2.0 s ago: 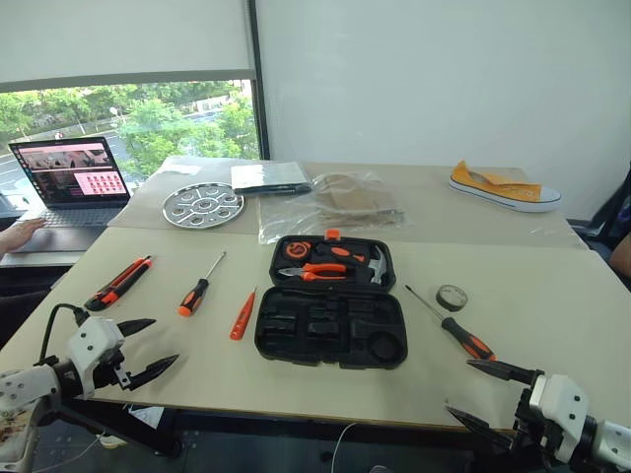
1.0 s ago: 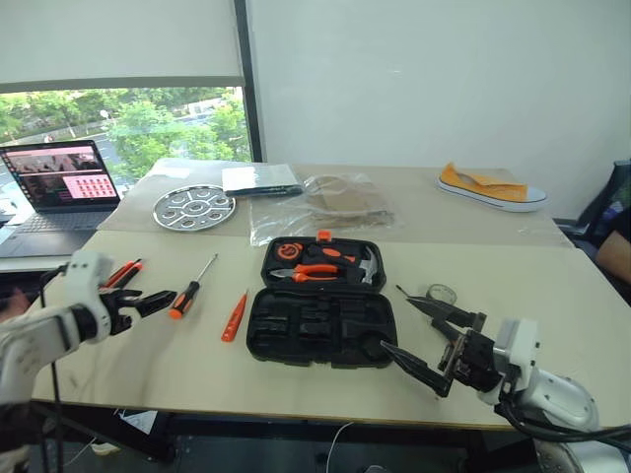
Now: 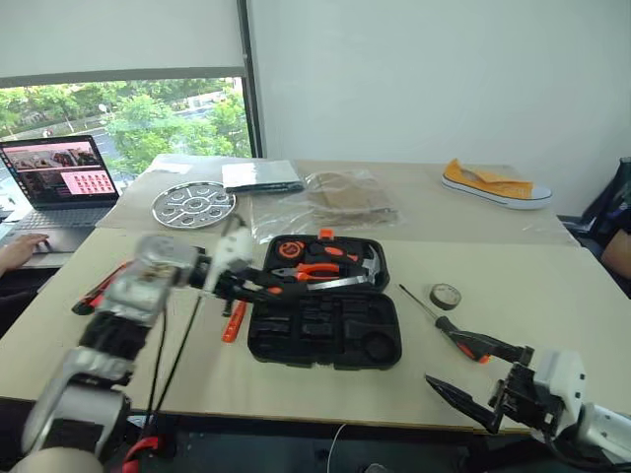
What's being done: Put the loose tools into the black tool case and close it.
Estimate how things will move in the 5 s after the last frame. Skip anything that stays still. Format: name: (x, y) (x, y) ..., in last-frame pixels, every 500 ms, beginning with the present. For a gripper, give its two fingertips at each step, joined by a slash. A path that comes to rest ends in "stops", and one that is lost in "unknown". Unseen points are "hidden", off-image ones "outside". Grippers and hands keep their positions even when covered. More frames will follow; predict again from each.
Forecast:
orange and black flathead screwdriver: (308, 287) (308, 295) (308, 300) (310, 299) (313, 299) (313, 302) (311, 302) (310, 302) (309, 302) (295, 302) (306, 301)
orange and black Phillips screwdriver: (448, 326) (446, 325) (445, 324) (448, 325) (450, 326) (449, 326) (447, 326) (446, 325) (454, 330) (404, 287) (339, 307)
orange voltage tester pen: (236, 317) (234, 317) (234, 317) (236, 316) (239, 316) (238, 317) (236, 318) (234, 320) (233, 320) (220, 323) (228, 320)
orange and black utility knife: (107, 288) (105, 288) (104, 289) (107, 287) (111, 285) (111, 287) (108, 289) (104, 291) (102, 292) (86, 301) (90, 292)
roll of black electrical tape: (445, 297) (443, 295) (442, 295) (444, 296) (447, 297) (446, 298) (444, 297) (443, 296) (443, 297) (427, 292) (443, 293)
black plastic tool case: (325, 303) (323, 302) (321, 302) (323, 301) (326, 301) (325, 302) (324, 302) (322, 302) (321, 303) (308, 301) (319, 301)
left gripper: (306, 287)/(296, 302) (308, 293)/(295, 304) (310, 296)/(292, 306) (308, 284)/(300, 290) (312, 294)/(307, 299) (309, 294)/(302, 300) (282, 301)/(280, 324) (256, 309)/(259, 349) (240, 313)/(246, 362) (227, 316)/(236, 360) (221, 320)/(234, 361)
right gripper: (449, 333)/(425, 375) (454, 338)/(426, 379) (453, 341)/(423, 381) (449, 346)/(420, 386) (451, 342)/(420, 381) (465, 344)/(436, 380) (461, 337)/(439, 364) (457, 330)/(442, 347) (463, 332)/(453, 343) (416, 283)/(410, 303) (352, 298)/(352, 314)

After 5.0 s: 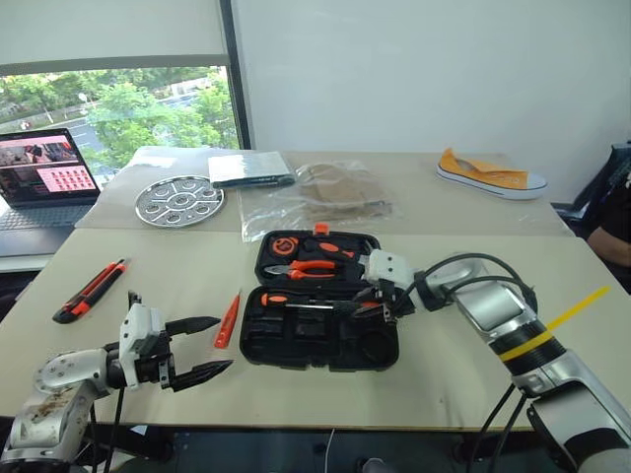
orange and black Phillips screwdriver: (339, 307) (336, 308) (333, 313) (331, 314) (325, 315) stops
orange voltage tester pen: (228, 320) (226, 319) (226, 319) (223, 320) (220, 322) (222, 324) (224, 323) (226, 323) (224, 321) (207, 315) (236, 318)
roll of black electrical tape: (443, 293) (438, 292) (437, 293) stops
left gripper: (221, 320)/(234, 361) (219, 321)/(232, 362) (220, 317)/(235, 359) (219, 314)/(234, 354) (215, 319)/(231, 359) (137, 339)/(168, 364) (176, 332)/(196, 348) (214, 325)/(225, 333) (233, 318)/(237, 322) (207, 313)/(215, 317) (236, 312)/(239, 322)
right gripper: (352, 298)/(352, 314) (350, 298)/(349, 316) (348, 301)/(349, 321) (339, 298)/(338, 312) (328, 305)/(326, 311) (349, 306)/(346, 319) (373, 300)/(364, 325) (396, 293)/(382, 331) (410, 287)/(393, 334) (412, 289)/(393, 335) (418, 294)/(398, 340)

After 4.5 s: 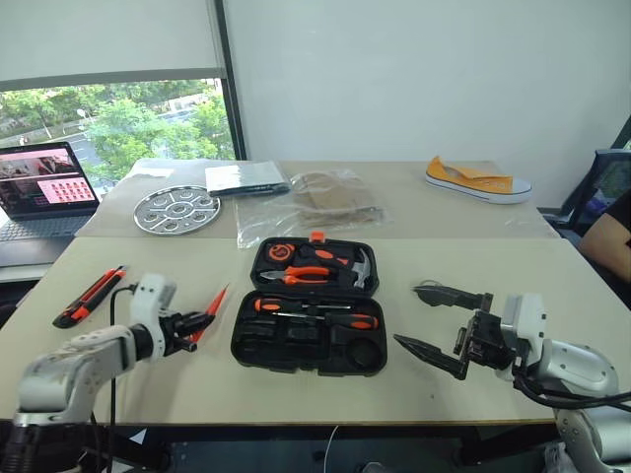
orange voltage tester pen: (207, 315) (236, 318) (265, 321) (278, 321) (275, 321) (281, 321) (282, 323) (282, 323) (278, 324) stops
left gripper: (207, 313)/(215, 317) (236, 312)/(239, 322) (265, 310)/(263, 326) (280, 309)/(274, 329) (279, 307)/(272, 325) (290, 303)/(285, 308) (294, 307)/(288, 315) (290, 314)/(285, 320) (290, 316)/(284, 322) (154, 319)/(174, 335) (78, 319)/(109, 330)
right gripper: (412, 289)/(393, 335) (418, 294)/(398, 340) (424, 299)/(402, 345) (428, 302)/(406, 347) (428, 303)/(405, 349) (425, 303)/(403, 348) (422, 305)/(401, 351) (422, 304)/(400, 348) (422, 303)/(400, 347) (421, 301)/(399, 345) (415, 300)/(391, 343)

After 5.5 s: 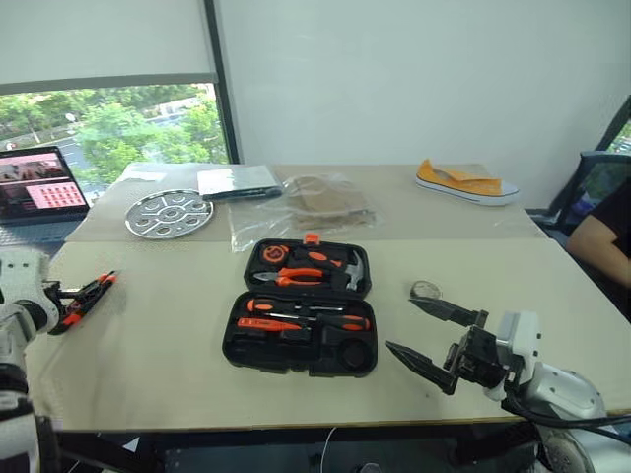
orange and black flathead screwdriver: (292, 306) (290, 308) (291, 308) (293, 308) (295, 308) (304, 308) (300, 308) (303, 310) (304, 311) (304, 312) (299, 312)
orange and black Phillips screwdriver: (319, 319) (318, 321) (319, 322) (322, 322) (324, 322) (332, 322) stops
orange voltage tester pen: (272, 325) (271, 327) (271, 328) (273, 328) (275, 327) (284, 327) (282, 328) (286, 329) (287, 330) (286, 331) (281, 333)
orange and black utility knife: (82, 304) (85, 310) (145, 320) (259, 337) (281, 349) (296, 351) (293, 354) (297, 356) stops
black plastic tool case: (303, 307) (301, 309) (301, 309) (304, 309) (306, 309) (314, 309) stops
left gripper: (98, 283)/(107, 290) (100, 295)/(108, 300) (155, 308)/(160, 320) (261, 325)/(259, 354) (274, 337)/(281, 362) (286, 337)/(295, 363) (277, 335)/(280, 345) (277, 337)/(278, 343) (279, 339)/(278, 345) (267, 336)/(267, 346) (206, 325)/(216, 359)
right gripper: (409, 300)/(385, 342) (424, 302)/(396, 343) (429, 305)/(402, 347) (428, 312)/(404, 355) (431, 316)/(405, 359) (428, 315)/(401, 357) (425, 316)/(399, 358) (423, 316)/(397, 357) (422, 315)/(397, 356) (434, 313)/(409, 352) (478, 309)/(452, 346)

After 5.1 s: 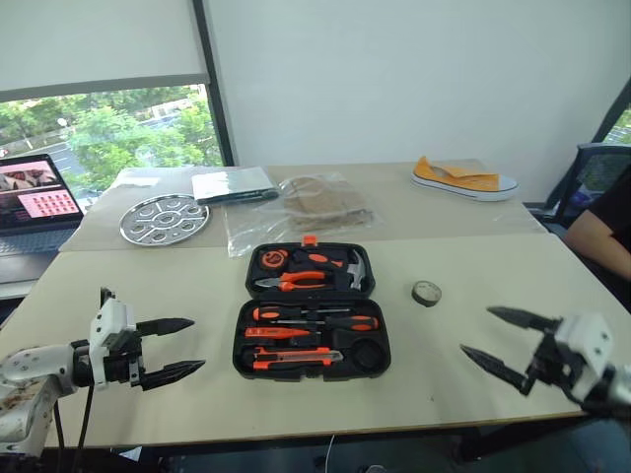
orange and black flathead screwdriver: (298, 312) (298, 312) (298, 312) (299, 312) (300, 311) (299, 311) (297, 311) (295, 321) (294, 335) stops
orange and black Phillips screwdriver: (328, 322) (328, 322) (330, 322) (330, 322) (330, 321) (330, 321) (327, 321) (326, 332) (328, 347) stops
orange voltage tester pen: (280, 333) (280, 333) (281, 333) (281, 332) (282, 332) (281, 332) (280, 331) (277, 344) (276, 361) stops
orange and black utility knife: (297, 359) (297, 359) (297, 359) (298, 359) (299, 359) (298, 359) (296, 358) (294, 372) (294, 390) stops
roll of black electrical tape: (427, 294) (427, 294) (412, 309) (393, 328) (374, 348) (371, 351) (368, 352) (368, 366) (372, 384) stops
black plastic tool case: (312, 311) (312, 311) (312, 311) (313, 311) (314, 310) (314, 310) (312, 310) (310, 322) (310, 336) stops
left gripper: (194, 322)/(206, 362) (247, 315)/(253, 363) (249, 319)/(255, 365) (250, 321)/(256, 368) (250, 324)/(256, 371) (226, 306)/(238, 337) (226, 296)/(235, 308) (243, 311)/(244, 318) (234, 321)/(238, 329) (212, 297)/(228, 306) (246, 299)/(250, 305)
right gripper: (487, 308)/(460, 345) (428, 290)/(417, 326) (409, 307)/(399, 337) (391, 329)/(382, 353) (373, 352)/(365, 369) (384, 321)/(379, 338) (384, 299)/(383, 310) (375, 308)/(375, 315) (382, 314)/(378, 323) (401, 291)/(385, 304) (363, 292)/(362, 298)

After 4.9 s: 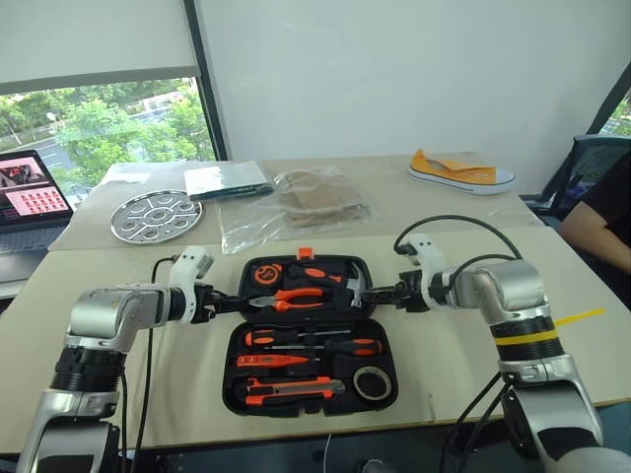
orange and black flathead screwdriver: (294, 335) (294, 328) (295, 312) (302, 340) hidden hidden hidden hidden hidden hidden hidden
orange and black Phillips screwdriver: (327, 347) (325, 339) (327, 323) (333, 350) hidden hidden hidden hidden hidden hidden hidden
orange voltage tester pen: (275, 361) (275, 353) (278, 336) (284, 365) hidden hidden hidden hidden hidden hidden hidden
orange and black utility knife: (294, 390) (294, 381) (295, 363) (301, 393) hidden hidden hidden hidden hidden hidden hidden
roll of black electrical tape: (372, 384) (369, 373) (369, 355) (380, 385) hidden hidden hidden hidden hidden hidden hidden
black plastic tool case: (310, 336) (308, 326) (310, 305) (320, 358) (321, 361) (321, 364) (315, 349) (311, 335) (307, 328) stops
left gripper: (246, 300)/(250, 305) (244, 291)/(247, 297) (234, 283)/(238, 293) (230, 346)/(236, 366) (248, 328)/(253, 341) (266, 310)/(269, 315) (266, 302)/(269, 307) (273, 290)/(275, 295) (303, 303)/(304, 306) stops
right gripper: (362, 293)/(361, 299) (367, 283)/(366, 289) (379, 270)/(377, 277) (399, 324)/(393, 334) (381, 372)/(378, 381) (363, 421)/(362, 427) (358, 399)/(357, 403) (362, 381)/(361, 385) (354, 363)/(354, 367) (356, 345)/(356, 349) (351, 339)/(351, 343)

